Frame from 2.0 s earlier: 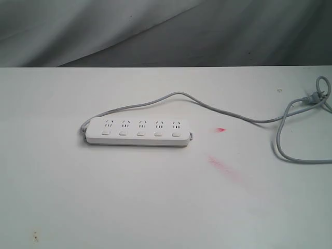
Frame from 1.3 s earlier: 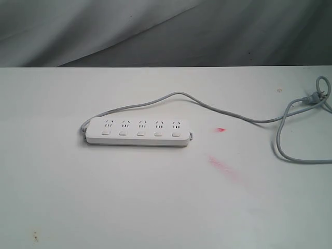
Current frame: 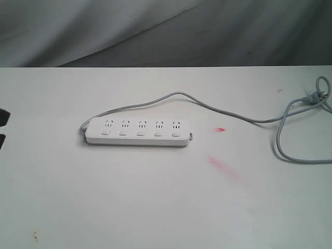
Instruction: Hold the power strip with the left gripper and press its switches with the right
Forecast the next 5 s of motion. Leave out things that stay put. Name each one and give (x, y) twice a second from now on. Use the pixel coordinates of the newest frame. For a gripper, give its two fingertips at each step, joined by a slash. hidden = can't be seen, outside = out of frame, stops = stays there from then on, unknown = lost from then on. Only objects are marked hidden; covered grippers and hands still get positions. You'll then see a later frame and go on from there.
robot's left gripper: outside (38, 102)/(38, 102) (52, 110)/(52, 110) (67, 82)/(69, 89) (81, 85)/(96, 123) (69, 99)/(79, 133) (70, 107)/(71, 141) (74, 112)/(74, 145) (81, 113)/(80, 146) (80, 111)/(80, 144) (80, 110)/(80, 143)

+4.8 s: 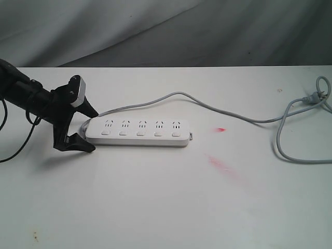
robot's left gripper: (80, 110)/(80, 144) (80, 109)/(80, 142) (80, 115)/(80, 139) (81, 117)/(81, 141) (82, 117)/(81, 141) (79, 119)/(77, 143) stops

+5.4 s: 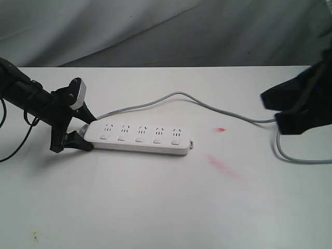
robot's right gripper: (266, 97)/(266, 97) (160, 98)/(160, 98) (114, 119)/(118, 103) (100, 133)/(110, 108) (94, 129)/(105, 107) (96, 131)/(108, 109) (98, 134)/(109, 112) (98, 135)/(109, 113) (99, 136)/(111, 115) (100, 138)/(112, 118) (104, 138)/(115, 117)

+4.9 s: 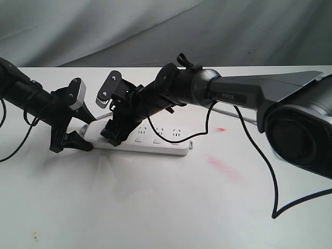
robot's right gripper: (104, 138)/(115, 117) (104, 138)/(116, 117) (104, 140)/(115, 119) (103, 138)/(115, 117) (98, 122)/(109, 99) (98, 117)/(109, 94) (114, 128)/(124, 106) (116, 134)/(126, 112) (117, 136)/(127, 114) (117, 138)/(127, 116) (120, 138)/(130, 117)

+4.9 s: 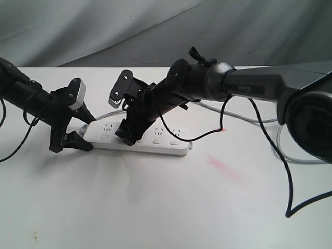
robot's right gripper: (120, 138)/(130, 117) (120, 140)/(130, 119) (121, 143)/(133, 122) (111, 120)/(120, 96) (131, 132)/(141, 110) (133, 136)/(143, 115) (133, 139)/(143, 118) (135, 141)/(146, 120) (136, 124)/(146, 101) (136, 136)/(147, 114) (135, 140)/(146, 119)

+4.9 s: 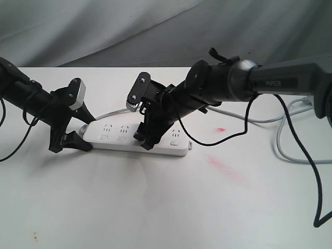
robot's right gripper: (136, 139)/(146, 118) (134, 142)/(145, 122) (135, 142)/(147, 122) (138, 142)/(150, 123) (136, 123)/(147, 101) (149, 132)/(160, 109) (153, 139)/(163, 117) (155, 139)/(164, 117) (154, 140)/(164, 119) (152, 142)/(163, 121) (155, 146)/(167, 126)

